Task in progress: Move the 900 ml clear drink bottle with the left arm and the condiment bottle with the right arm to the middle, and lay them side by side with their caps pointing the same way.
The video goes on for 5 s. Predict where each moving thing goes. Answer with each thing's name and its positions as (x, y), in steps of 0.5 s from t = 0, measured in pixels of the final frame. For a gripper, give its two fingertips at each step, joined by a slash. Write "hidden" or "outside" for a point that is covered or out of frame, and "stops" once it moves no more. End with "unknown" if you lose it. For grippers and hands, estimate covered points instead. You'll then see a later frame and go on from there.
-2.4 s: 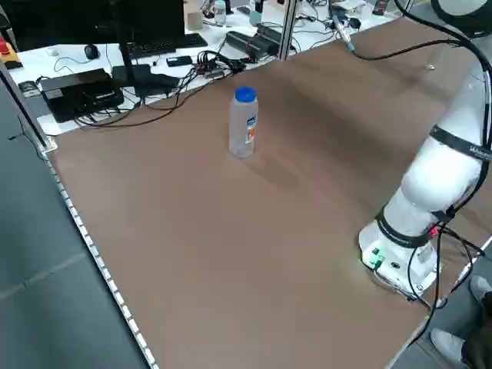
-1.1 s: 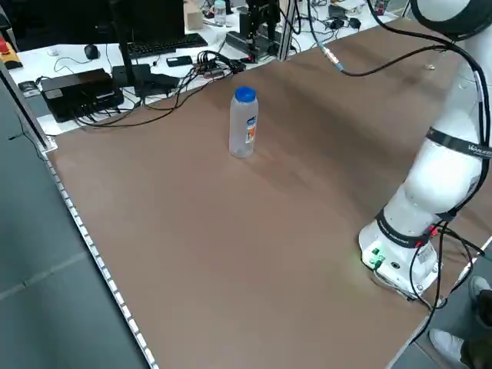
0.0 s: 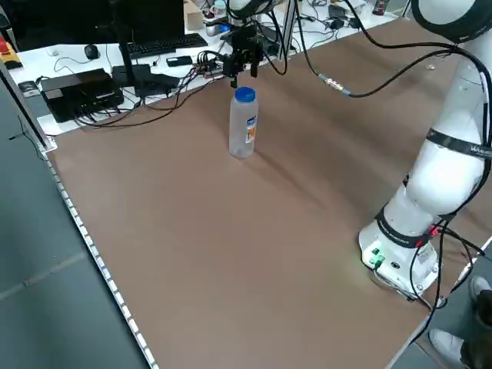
clear drink bottle with blue cap: (244, 123) (244, 123) (244, 123) (244, 123) (244, 122) (246, 117) (254, 109) (282, 89) (303, 83) (320, 79) (319, 81)
slim clear condiment bottle with white cap: (440, 45) (440, 45) (440, 45) (440, 45) (440, 45) (440, 45) (440, 45) (440, 44) (435, 43) (427, 42) (408, 42)
left gripper: (234, 87)/(254, 77) (232, 94)/(252, 83) (233, 97)/(253, 87) (235, 100)/(254, 89) (237, 100)/(255, 90) (242, 93)/(258, 84) (252, 82)/(265, 75) (286, 64)/(289, 56) (308, 59)/(305, 52) (326, 56)/(318, 49) (327, 58)/(317, 51)
right gripper: outside outside outside outside outside outside (442, 26)/(460, 27) (444, 21)/(456, 23) (440, 19)/(452, 21) (433, 18)/(444, 20) (413, 18)/(425, 20)

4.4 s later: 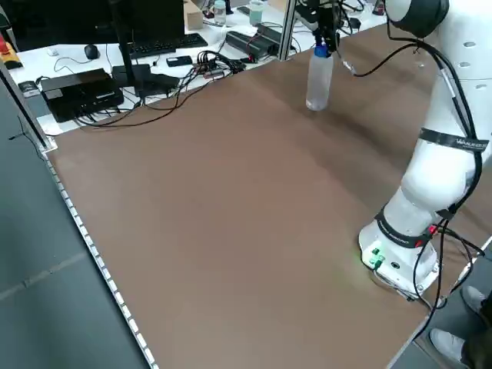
slim clear condiment bottle with white cap: (431, 42) (412, 42) (395, 46) (382, 54) (368, 63) (361, 69) (362, 72) stops
left gripper: (326, 55)/(318, 48) (326, 57)/(317, 50) (326, 59)/(317, 52) (325, 60)/(318, 53) (324, 61)/(319, 53) (321, 61)/(320, 53) (314, 60)/(323, 50) (310, 58)/(326, 50) (308, 55)/(328, 51) (307, 52)/(332, 51) (311, 50)/(337, 49)
right gripper: (437, 18)/(448, 20) (417, 18)/(428, 20) (400, 21)/(411, 23) (387, 29)/(398, 31) (374, 37)/(385, 40) (366, 44)/(377, 46) (366, 48)/(377, 50) (365, 47)/(379, 50) (363, 45)/(382, 49) (362, 43)/(384, 47) (363, 37)/(386, 42)

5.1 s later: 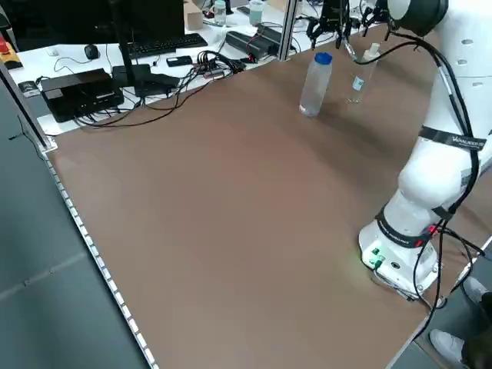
left gripper: (312, 49)/(338, 48) (313, 53)/(338, 52) (314, 57)/(338, 56) (313, 60)/(336, 59) (314, 62)/(334, 61) (314, 63)/(332, 62) (317, 62)/(329, 58) (320, 60)/(326, 54) (323, 59)/(322, 51) (321, 60)/(317, 51) (322, 60)/(314, 51)
right gripper: (364, 36)/(386, 41) (371, 29)/(393, 34) (379, 22)/(401, 27) (380, 23)/(401, 27) (377, 27)/(397, 32) (373, 32)/(392, 37) (371, 37)/(389, 42) (370, 43)/(385, 46) (368, 47)/(382, 50) (369, 47)/(380, 51) (371, 48)/(377, 47)

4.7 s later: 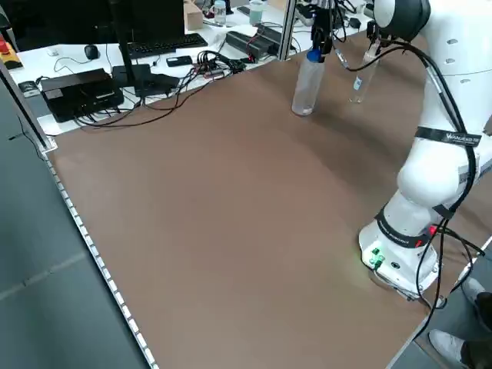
slim clear condiment bottle with white cap: (365, 73) (363, 70) (361, 67) (359, 62) (357, 63) (355, 66) (351, 70) (349, 69) stops
left gripper: (321, 61)/(314, 52) (322, 60)/(314, 51) (324, 60)/(314, 51) (324, 61)/(312, 53) (325, 58)/(312, 50) (324, 51)/(312, 42) (314, 42)/(310, 33) (294, 30)/(299, 22) (274, 18)/(288, 10) (264, 11)/(284, 4) (269, 13)/(290, 5)
right gripper: (370, 48)/(380, 51) (372, 48)/(375, 45) (374, 47)/(371, 39) (370, 42)/(370, 35) (367, 43)/(368, 35) (364, 46)/(366, 38) (360, 50)/(361, 42) (358, 49)/(360, 41) (357, 48)/(358, 39) (356, 46)/(358, 37) (358, 41)/(361, 31)

